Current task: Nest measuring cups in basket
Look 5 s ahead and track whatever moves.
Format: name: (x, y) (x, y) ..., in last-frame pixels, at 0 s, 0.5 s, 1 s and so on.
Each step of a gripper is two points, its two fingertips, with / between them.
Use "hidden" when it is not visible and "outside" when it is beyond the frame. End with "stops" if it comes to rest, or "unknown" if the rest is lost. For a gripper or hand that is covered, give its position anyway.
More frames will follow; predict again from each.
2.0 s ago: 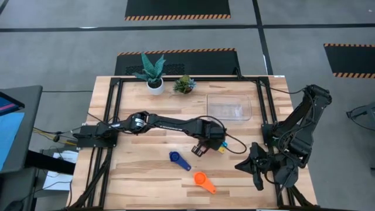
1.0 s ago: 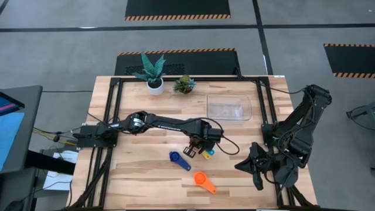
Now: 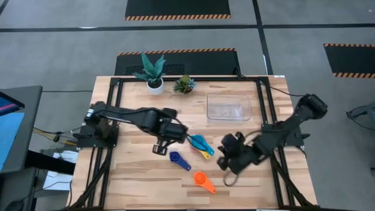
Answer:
robot's left gripper: (170, 134)/(170, 134) (161, 137)/(161, 137) (184, 161)/(184, 161) (195, 156)/(195, 156) (202, 155)/(202, 155) (200, 158)/(200, 158) (201, 154)/(201, 154) (201, 155)/(201, 155) (192, 161)/(192, 161) (196, 172)/(195, 172) (205, 179)/(200, 183)
robot's right gripper: (217, 148)/(217, 148) (215, 144)/(215, 144) (214, 144)/(214, 144) (212, 146)/(212, 145) (209, 148)/(209, 148) (210, 148)/(210, 148) (209, 149)/(209, 149) (210, 149)/(210, 149) (215, 149)/(215, 149) (231, 155)/(231, 154) (240, 161)/(240, 160)

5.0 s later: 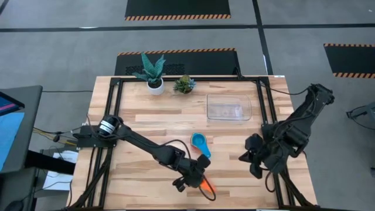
orange measuring cup: (204, 182) (204, 182) (204, 179) (204, 169) (202, 143) (201, 132) (196, 134) (200, 143) (202, 148) stops
robot's left gripper: (205, 179)/(200, 183) (203, 180)/(198, 184) (197, 178)/(192, 181) (198, 175)/(197, 175) (188, 139)/(188, 139) (191, 134)/(191, 134) (183, 135)/(183, 135) (192, 147)/(192, 147) (193, 143)/(193, 143) (195, 142)/(195, 142) (195, 140)/(195, 140)
robot's right gripper: (240, 161)/(240, 160) (243, 163)/(243, 162) (245, 166)/(245, 165) (244, 165)/(244, 164) (242, 161)/(242, 160) (240, 159)/(240, 158) (235, 150)/(235, 149) stops

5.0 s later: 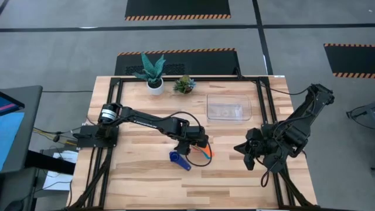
robot's left gripper: (195, 140)/(195, 140) (195, 141)/(195, 141) (196, 140)/(196, 139) (195, 141)/(194, 141) (194, 140)/(193, 140) (195, 143)/(192, 143) (197, 132)/(193, 132) (177, 141)/(174, 145) (171, 153)/(169, 157) (174, 160)/(172, 162) (175, 162)/(173, 163)
robot's right gripper: (234, 149)/(234, 149) (234, 149)/(235, 148) (234, 149)/(235, 148) (234, 148)/(234, 147) (234, 148)/(234, 148) (234, 148)/(234, 148) (234, 149)/(234, 148) (230, 144)/(230, 143) (226, 149)/(227, 148) stops

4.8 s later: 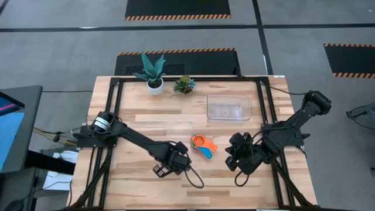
dark blue measuring cup: hidden hidden hidden hidden hidden hidden hidden hidden hidden (190, 155) (201, 140)
robot's left gripper: (175, 161)/(173, 162) (176, 160)/(174, 162) (175, 161)/(174, 163) (174, 162)/(173, 164) (174, 157)/(173, 159) (177, 157)/(176, 159) (177, 158)/(176, 160) (176, 157)/(175, 159) (176, 158)/(175, 161) (178, 152)/(178, 153) (194, 140)/(194, 140)

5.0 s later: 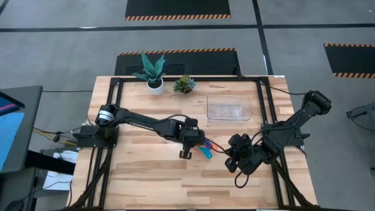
robot's left gripper: (194, 140)/(194, 140) (198, 144)/(198, 144) (198, 146)/(198, 147) (198, 141)/(198, 143) (192, 155)/(192, 157) (195, 155)/(195, 158) (183, 156)/(183, 159) (186, 152)/(186, 154) (196, 155)/(195, 157) (196, 161)/(196, 161) (203, 158)/(203, 158)
robot's right gripper: (224, 153)/(224, 152) (224, 153)/(225, 153) (225, 154)/(225, 154) (225, 154)/(225, 154) (224, 147)/(224, 147) (221, 141)/(221, 141) (213, 144)/(213, 143) (212, 141)/(212, 140) (210, 143)/(211, 142) (209, 145)/(210, 145) (211, 147)/(212, 146)

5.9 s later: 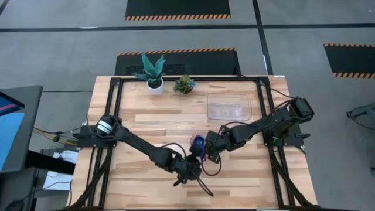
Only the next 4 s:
robot's left gripper: (201, 163)/(201, 163) (200, 158)/(200, 158) (203, 156)/(203, 156) (202, 157)/(202, 157) (203, 153)/(203, 153) (198, 155)/(198, 155) (158, 134)/(158, 134) (151, 137)/(151, 137) (156, 136)/(156, 136)
robot's right gripper: (212, 146)/(212, 146) (216, 144)/(217, 143) (221, 143)/(221, 143) (221, 143)/(221, 142) (221, 143)/(221, 143) (221, 145)/(221, 144) (241, 147)/(241, 146) (238, 140)/(239, 140) (226, 143)/(226, 143)

